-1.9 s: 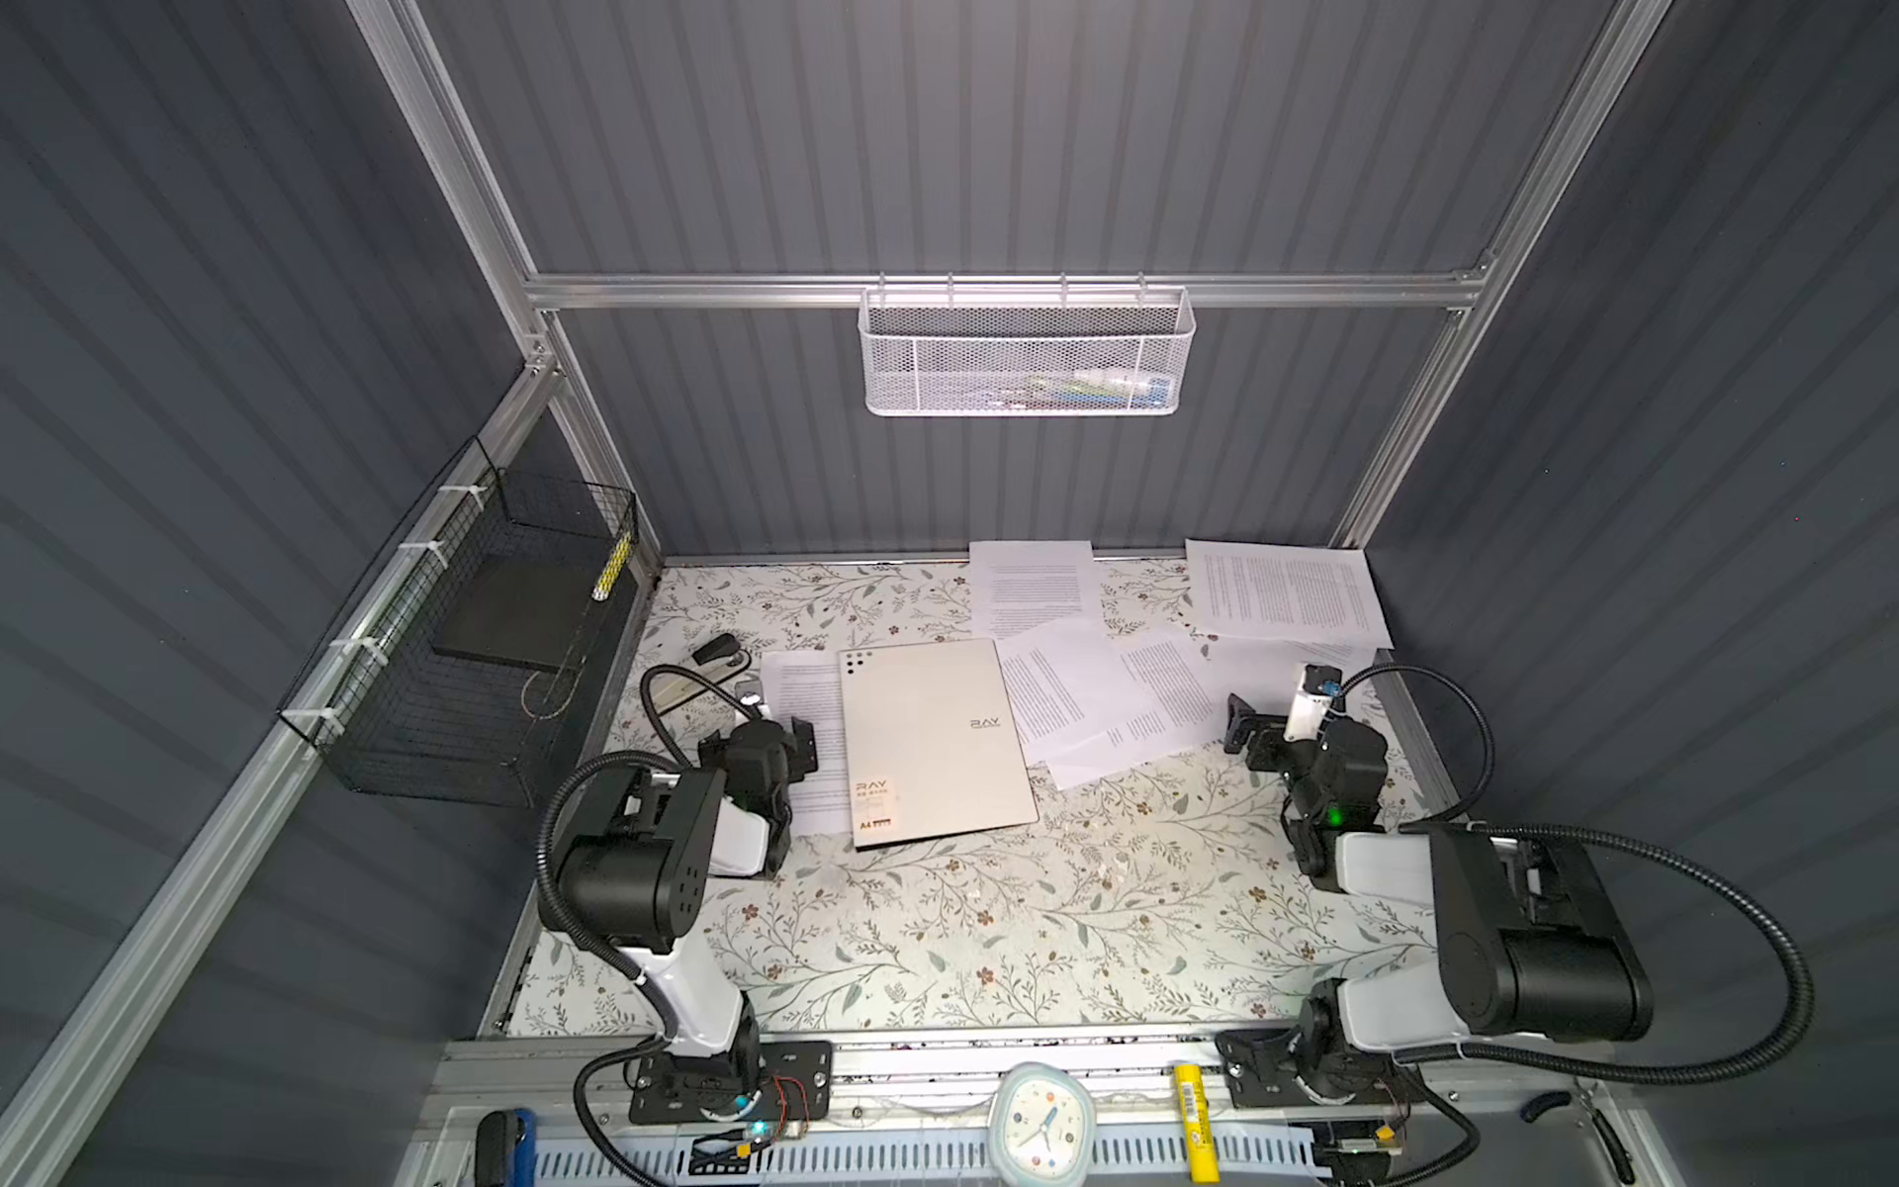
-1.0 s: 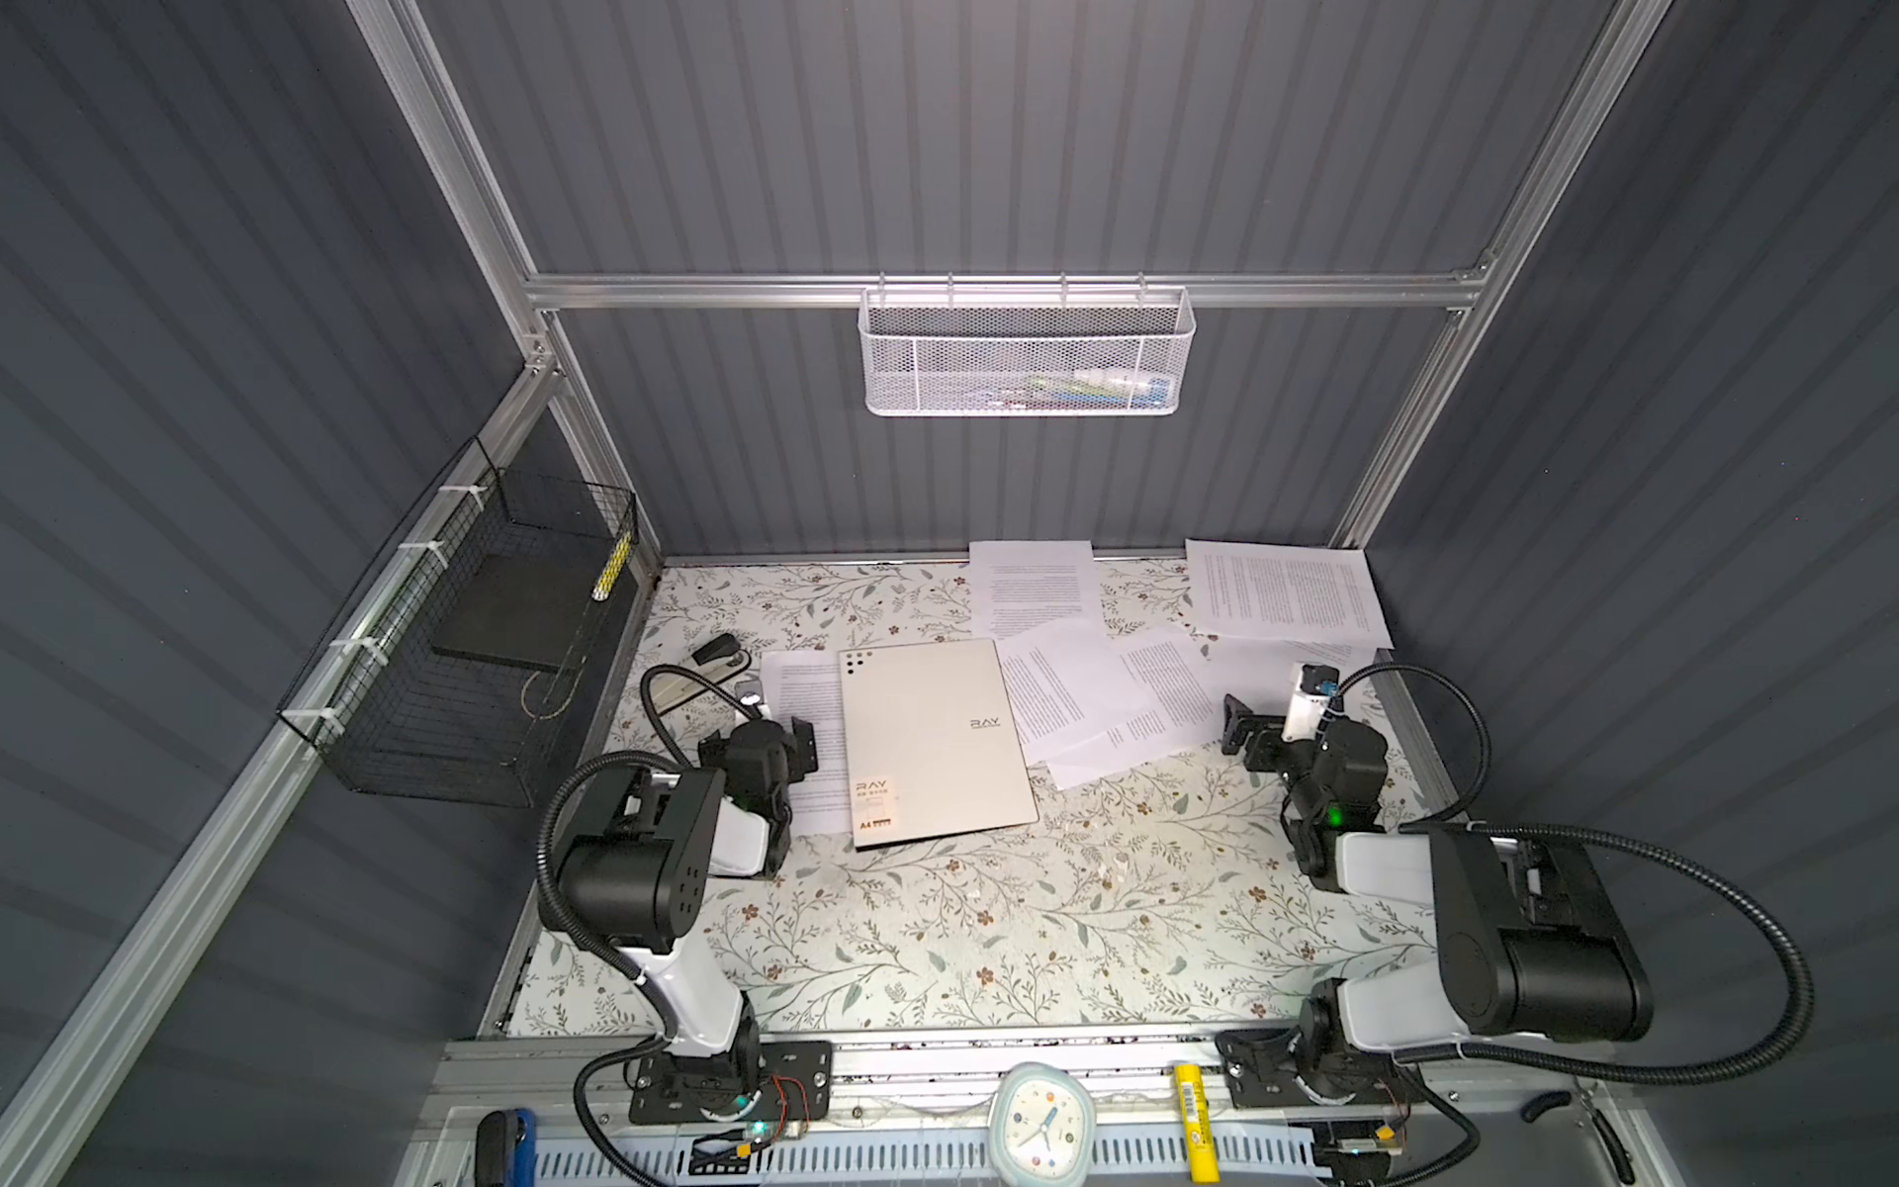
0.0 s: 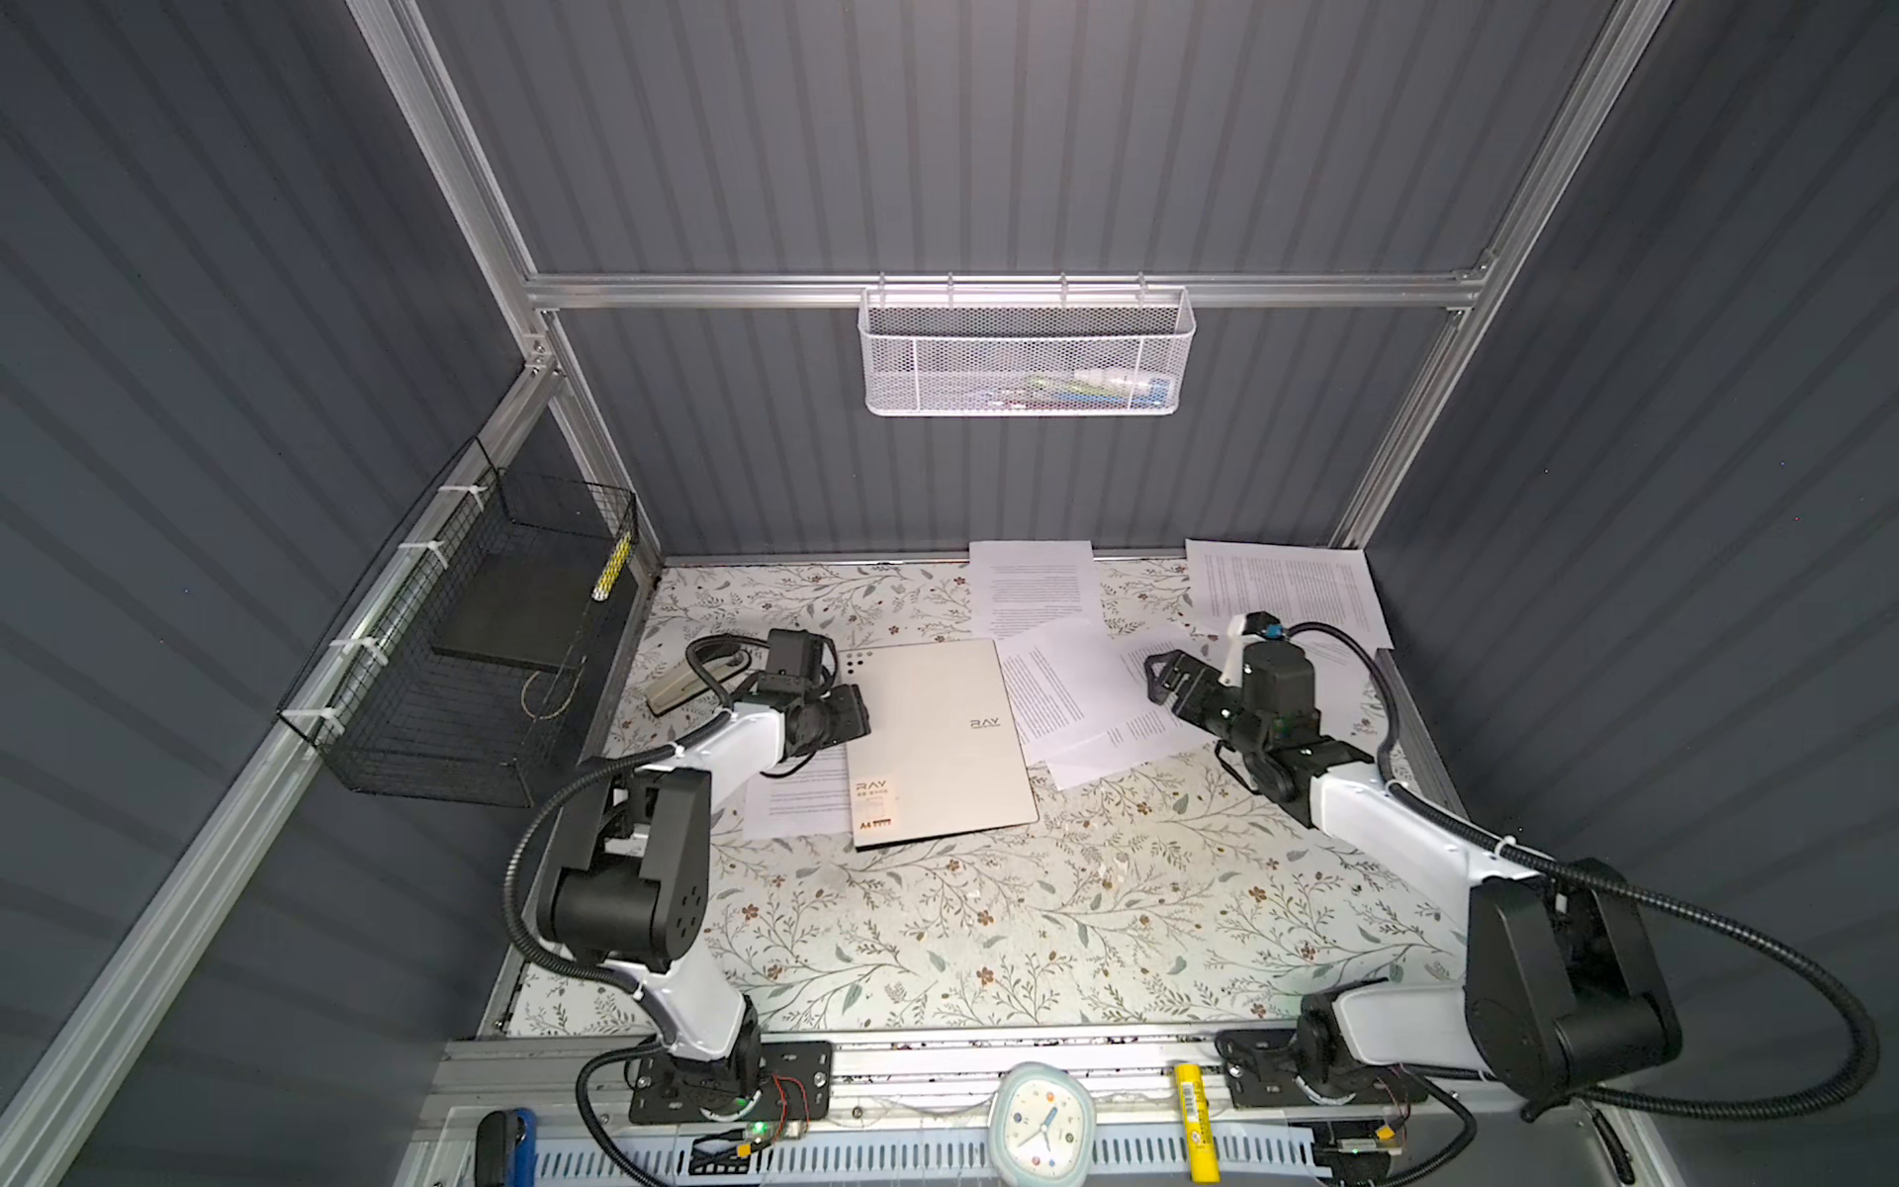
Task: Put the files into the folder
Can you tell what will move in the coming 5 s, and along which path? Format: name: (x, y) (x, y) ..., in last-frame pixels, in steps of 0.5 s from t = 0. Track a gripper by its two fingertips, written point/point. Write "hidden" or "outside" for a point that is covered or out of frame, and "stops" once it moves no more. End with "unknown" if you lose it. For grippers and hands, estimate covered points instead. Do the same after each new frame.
beige folder with black interior: (935, 742) (935, 742) (935, 742) (930, 740) (945, 738) (964, 736) (975, 733) (984, 735) (992, 734) (1005, 712) (1051, 685)
printed paper sheet: (822, 742) (822, 742) (824, 742) (822, 737) (836, 740) (855, 745) (856, 746) (863, 749) stops
robot's left gripper: (826, 727)/(864, 714) (843, 730)/(851, 726) (841, 720)/(842, 719) (842, 722)/(843, 722) (851, 719)/(852, 718) (873, 730)/(880, 728) (876, 733)/(888, 730) (878, 733)/(891, 730) (896, 737)/(909, 734) (890, 722)/(916, 713) (855, 763)/(903, 748)
robot's right gripper: (1152, 659)/(1205, 683) (1029, 701)/(1081, 707) (977, 715)/(1026, 715) (967, 726)/(1015, 730) (967, 724)/(1015, 733) (991, 710)/(1044, 719) (990, 719)/(1052, 713) (989, 711)/(1048, 708) (1004, 688)/(1021, 691) (1026, 680)/(1027, 680) (1091, 656)/(1091, 656)

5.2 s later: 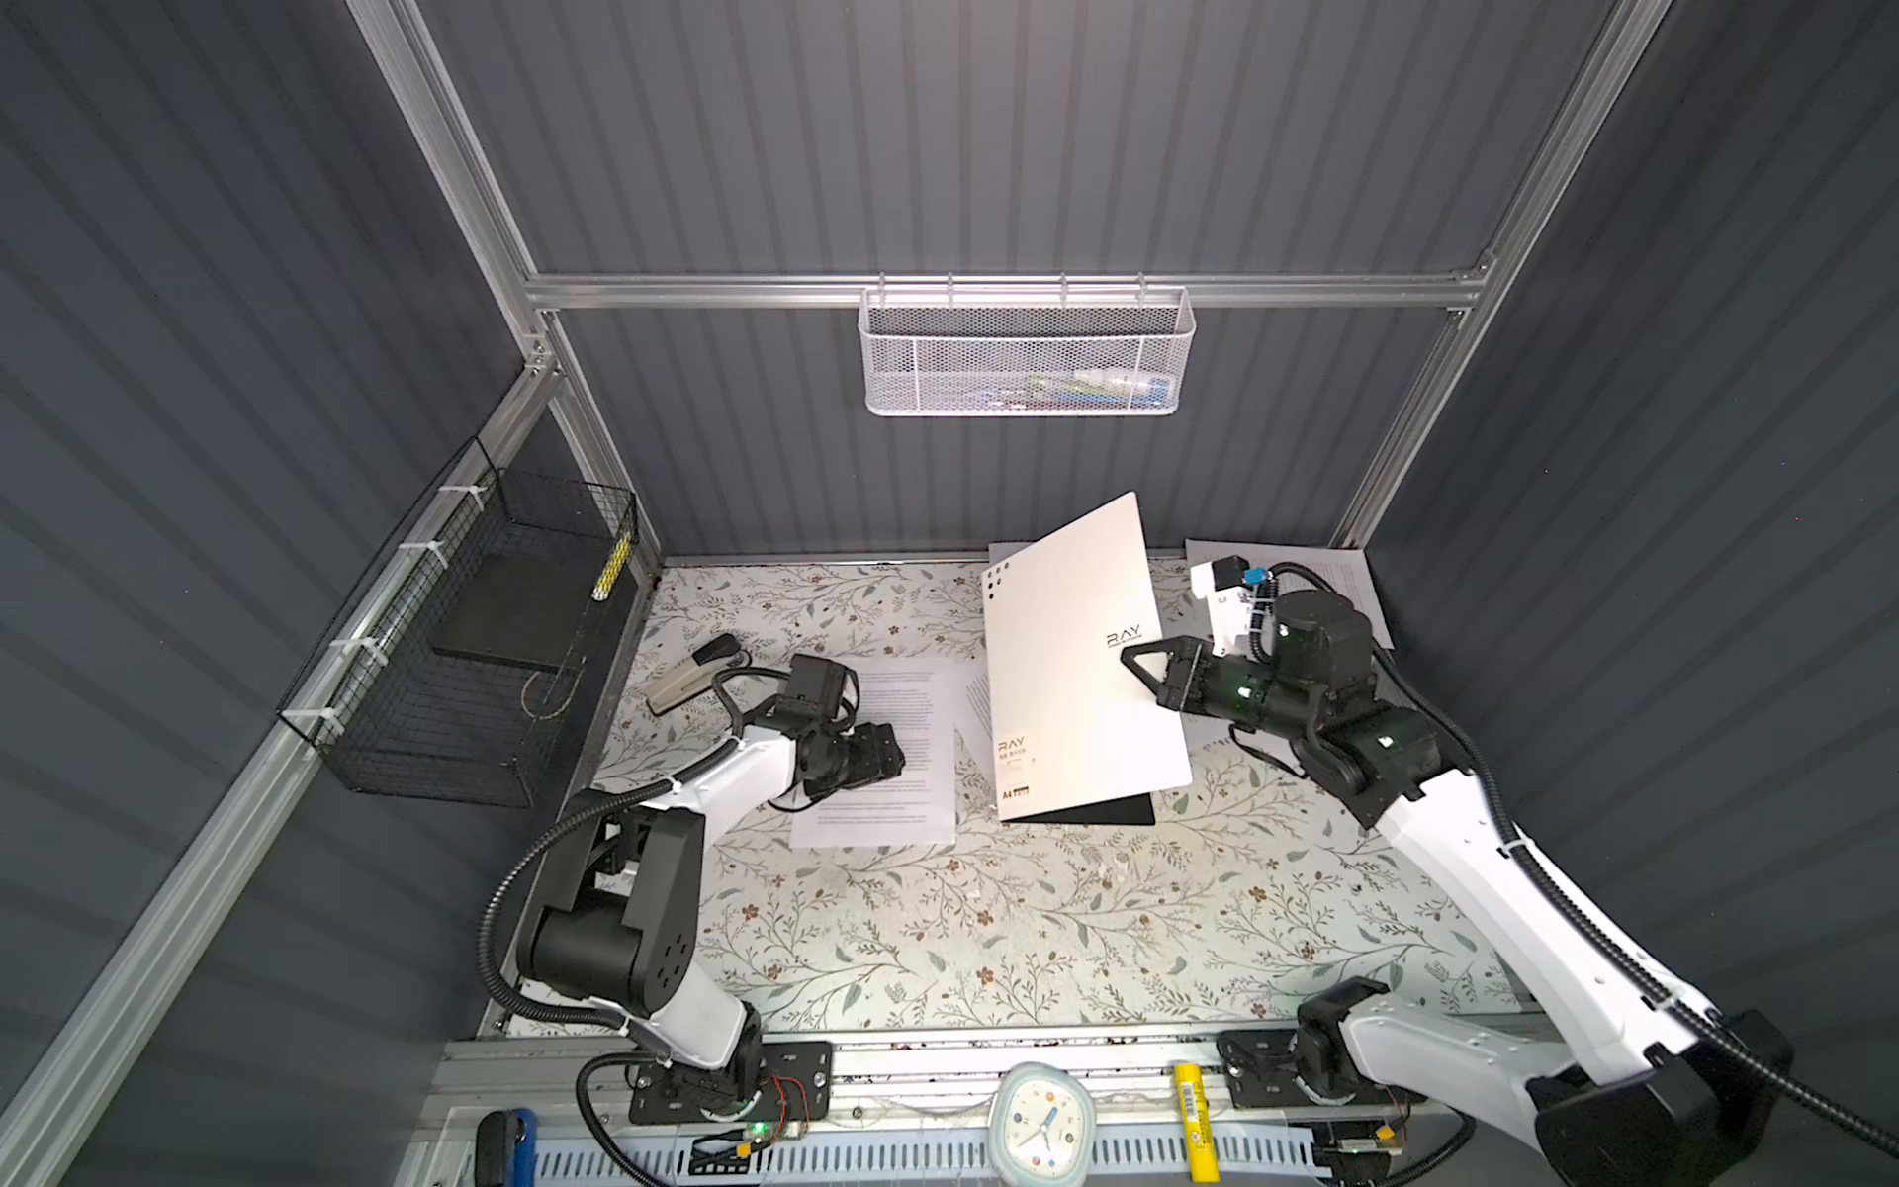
beige folder with black interior: (1077, 677) (1118, 678) (1150, 699) (1164, 748) (1151, 783) (1107, 789) (1062, 795) stops
printed paper sheet: (875, 751) (964, 716) (1020, 694) stops
robot's left gripper: (853, 777)/(904, 761) (916, 746)/(965, 737) (1037, 714)/(1084, 710) (926, 692)/(978, 677) (903, 741)/(960, 728) (920, 738)/(978, 723) (814, 616)/(880, 593) (910, 668)/(969, 653) (955, 787)/(1011, 774) (948, 811)/(1003, 797) (950, 807)/(1005, 794)
robot's right gripper: (1121, 655)/(1121, 655) (1183, 655)/(1183, 656) (1193, 671)/(1194, 671) (1179, 723)/(1180, 723) (1147, 737)/(1150, 738) (1082, 713)/(1122, 717) (899, 725)/(941, 721) (1025, 747)/(1056, 749) (1077, 829)/(1090, 833) (1069, 825)/(1078, 828) (1072, 815)/(1076, 817)

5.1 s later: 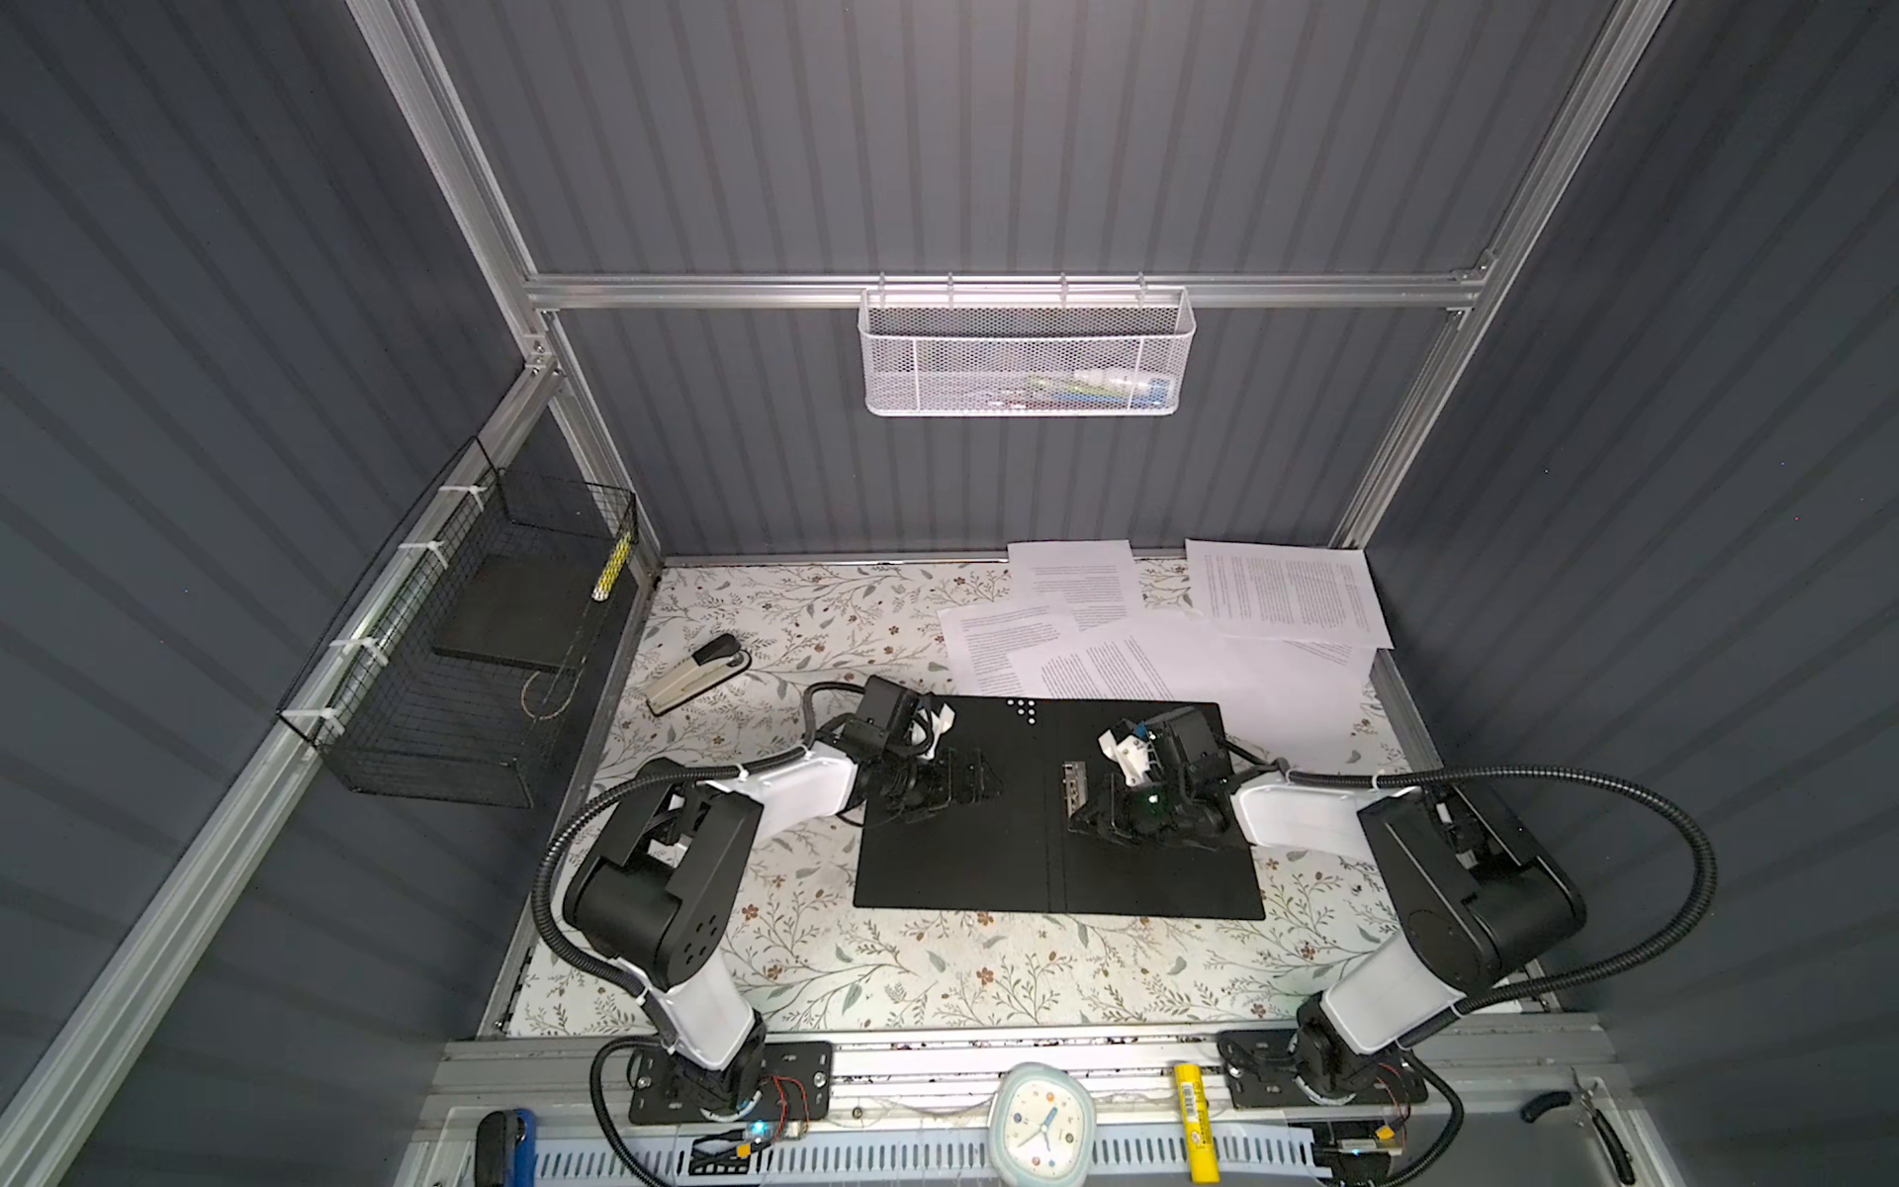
beige folder with black interior: (1056, 804) (1048, 799) (1033, 795) (1017, 793) (1008, 792) (1000, 792) stops
robot's left gripper: (950, 807)/(1005, 793) (949, 805)/(1003, 790) (922, 801)/(974, 779) (899, 802)/(952, 775) (898, 801)/(950, 774) (886, 789)/(940, 764) (880, 811)/(942, 792) (989, 786)/(1031, 791) (1007, 769)/(1042, 773) (1009, 781)/(1036, 784) (1011, 784)/(1027, 785)
robot's right gripper: (1072, 816)/(1075, 817) (1072, 815)/(1072, 815) (1053, 810)/(1053, 810) (1038, 810)/(1038, 810) (1044, 802)/(1044, 802) (1059, 792)/(1084, 799) (1115, 757)/(1172, 779) (1120, 763)/(1178, 783) stops

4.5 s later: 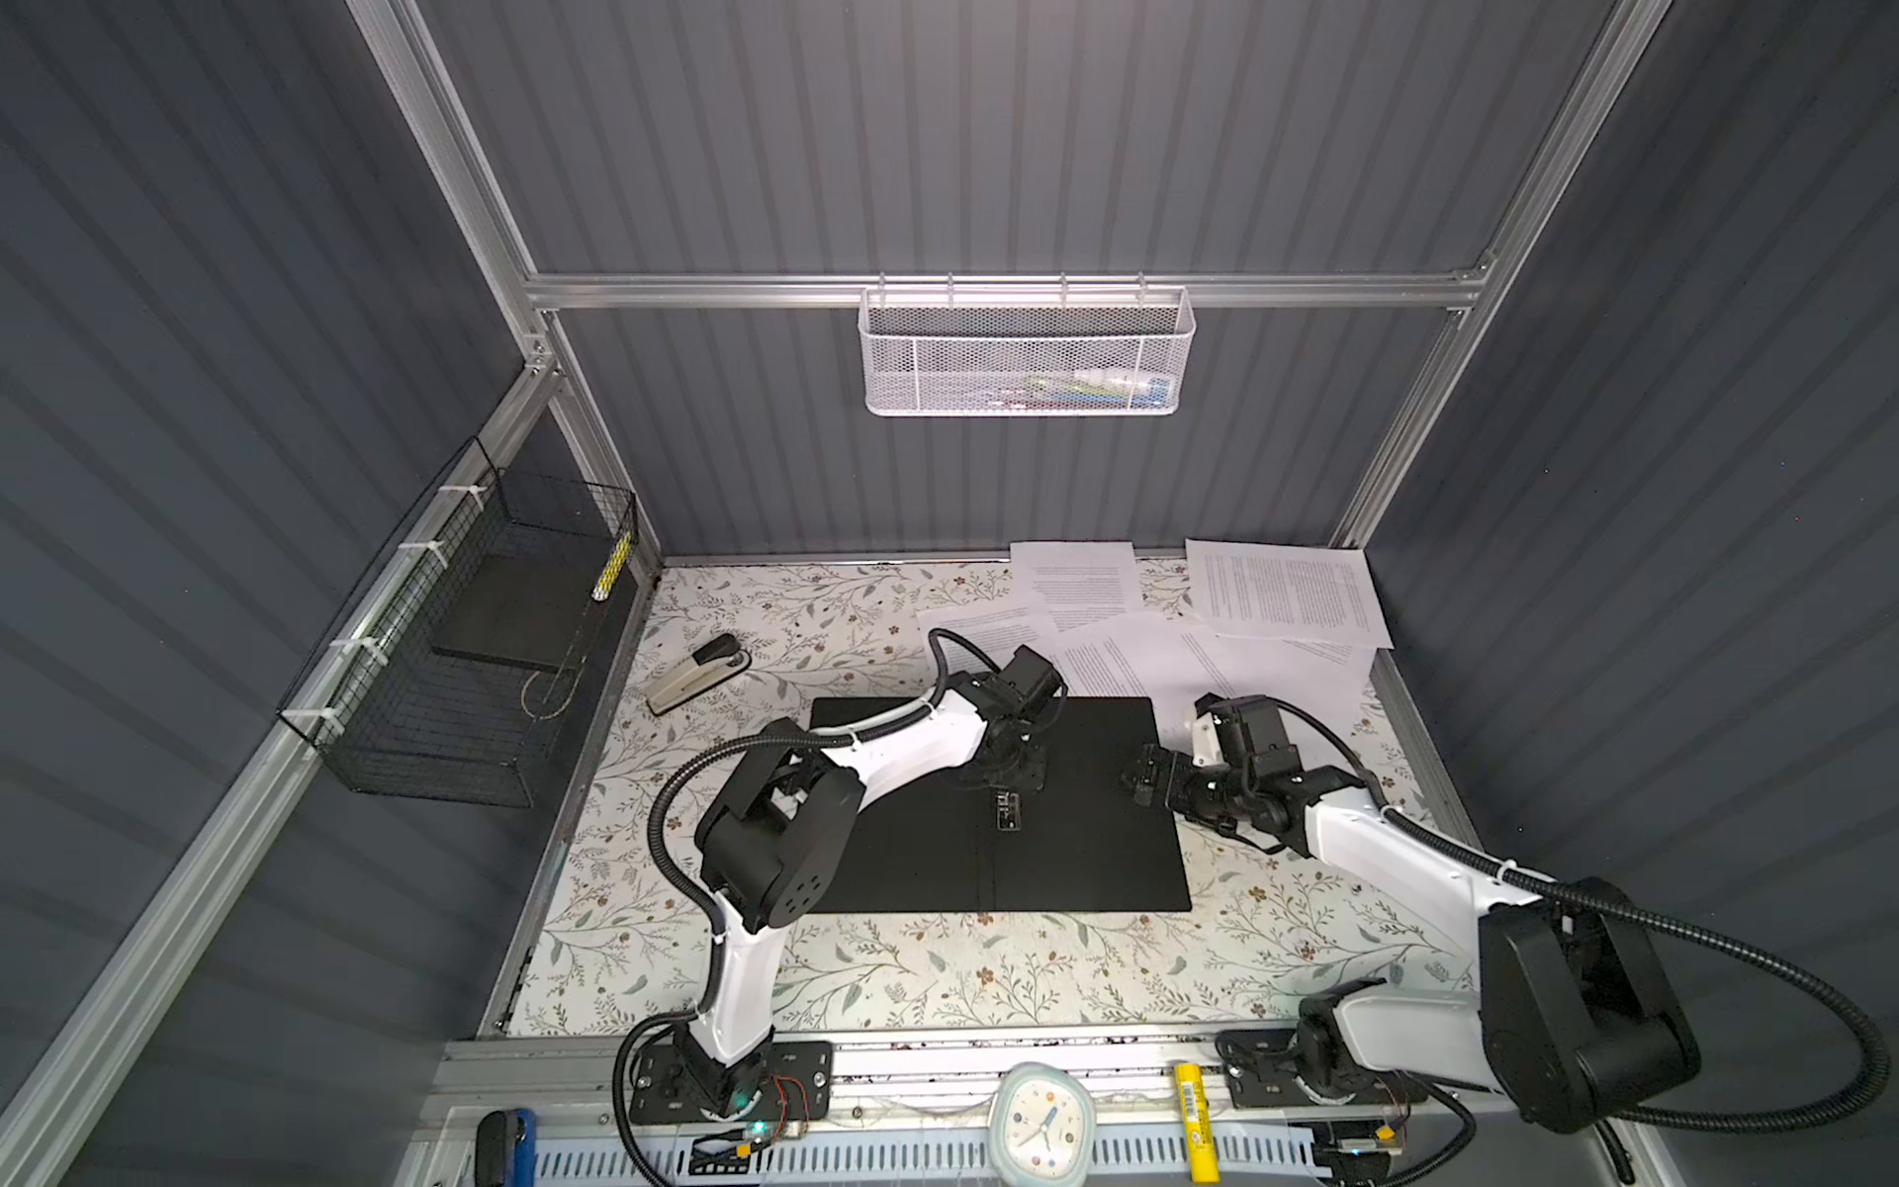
beige folder with black interior: (988, 801) (988, 801) (971, 796) (929, 772) (888, 797) (872, 813) stops
robot's left gripper: (1009, 781)/(1036, 784) (1011, 784)/(1027, 785) (1002, 779)/(1010, 780) (962, 743)/(969, 744) (901, 782)/(908, 782) (892, 742)/(965, 745) (1066, 727)/(1132, 737) (1086, 702)/(1149, 710) (1079, 708)/(1139, 716) (1079, 709)/(1139, 717) (1094, 717)/(1150, 726)
robot's right gripper: (1121, 773)/(1177, 794) (1121, 776)/(1176, 796) (1123, 773)/(1178, 794) (1113, 777)/(1166, 798) (1114, 763)/(1167, 784) (1146, 728)/(1202, 755) (1215, 653)/(1265, 694) (1196, 651)/(1244, 689) (1182, 651)/(1229, 690) (1155, 653)/(1198, 694) (1196, 654)/(1237, 700)

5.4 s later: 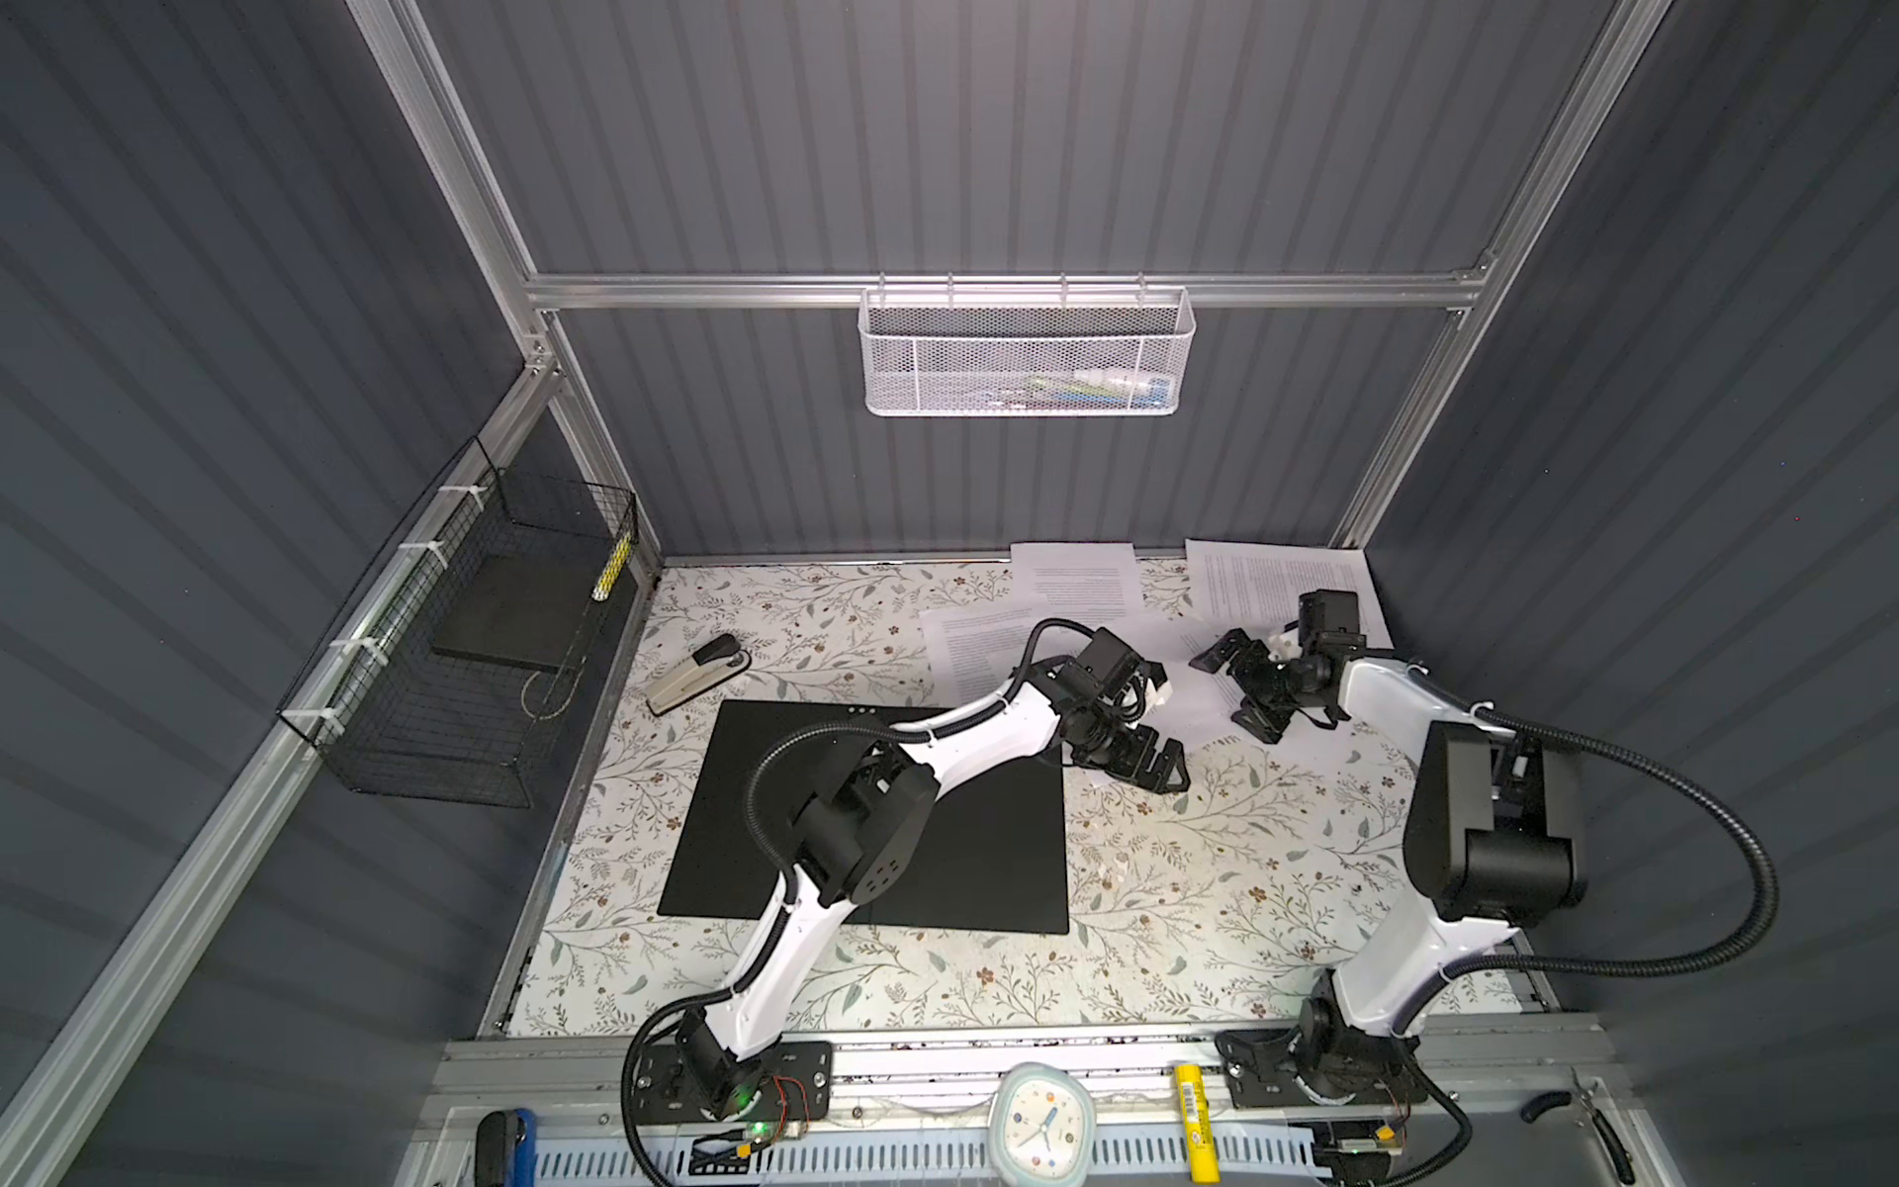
printed paper sheet: (1166, 694) (1169, 697) (1185, 726) (1204, 783) (1195, 801) (1184, 798) (1180, 794) (1169, 774) stops
robot's left gripper: (1127, 764)/(1185, 782) (1114, 772)/(1171, 789) (1124, 802)/(1180, 828) (1116, 873)/(1170, 907) (1094, 858)/(1152, 883) (1122, 825)/(1182, 846) (1113, 818)/(1171, 838) stops
robot's right gripper: (1199, 660)/(1236, 708) (1205, 671)/(1241, 720) (1212, 690)/(1249, 740) (1249, 713)/(1289, 768) (1284, 753)/(1324, 815) (1278, 758)/(1316, 821) (1248, 749)/(1288, 809) (1197, 745)/(1231, 800) (1187, 749)/(1218, 798) (1232, 739)/(1256, 790) (1249, 754)/(1264, 790)

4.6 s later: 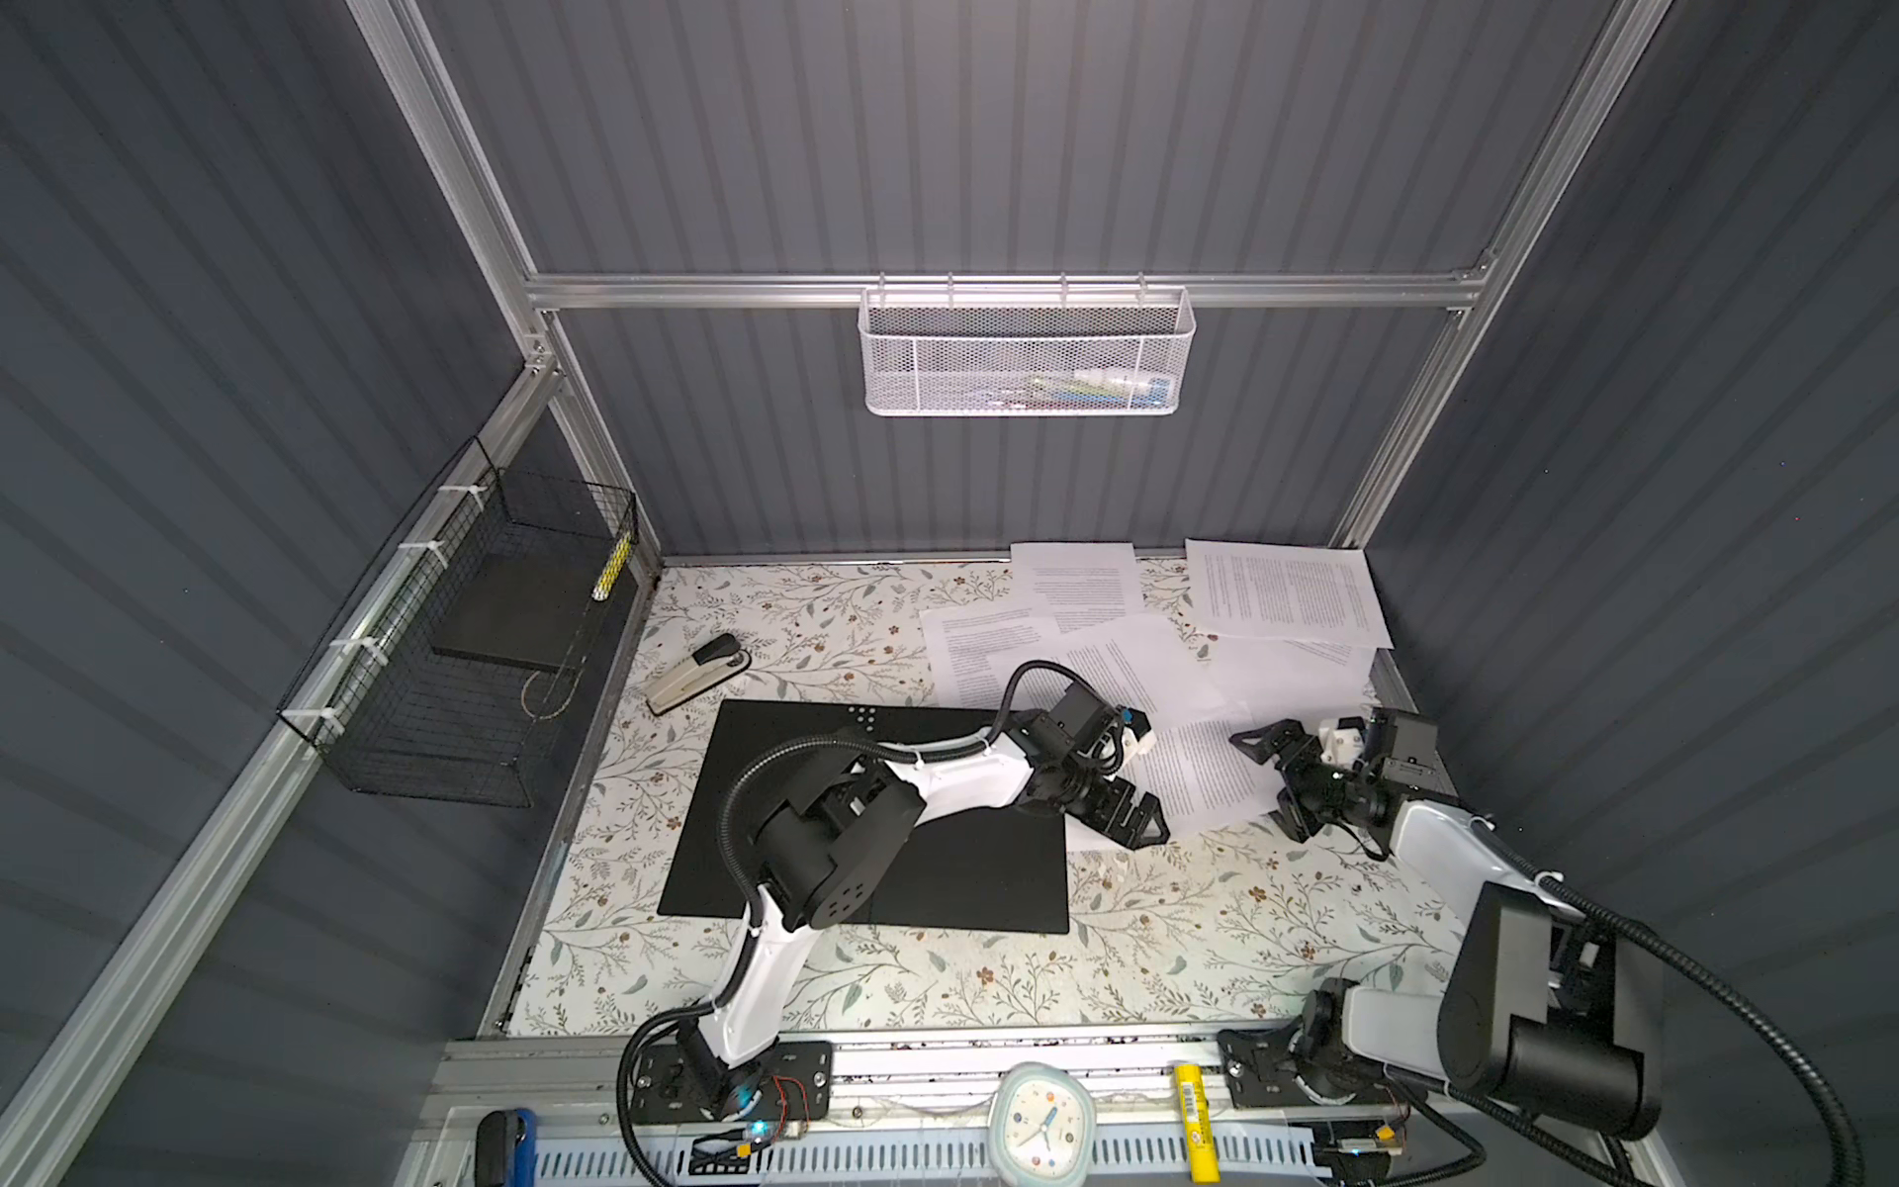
printed paper sheet: (1175, 780) (1172, 779) (1169, 777) (1221, 743) (1231, 670) (1173, 642) (1108, 697) (1090, 706) (1092, 716) (1094, 734) (1092, 754)
robot's left gripper: (1108, 811)/(1161, 837) (1108, 811)/(1161, 837) (1101, 805)/(1156, 824) (1102, 698)/(1166, 705) (1014, 686)/(1072, 665) (1041, 689)/(1091, 663) (1041, 802)/(1085, 764) (1078, 804)/(1097, 763) (1087, 769)/(1087, 769) (1079, 778)/(1079, 777) (1090, 754)/(1093, 750)
robot's right gripper: (1238, 738)/(1261, 788) (1253, 758)/(1266, 790) (1260, 786)/(1260, 786) (1317, 722)/(1317, 722) (1274, 566)/(1274, 567) (1284, 642)/(1284, 642) (1164, 737)/(1164, 738) (1153, 737)/(1153, 737) (1155, 745)/(1155, 745) (1147, 719)/(1181, 767) (1143, 764)/(1186, 807)

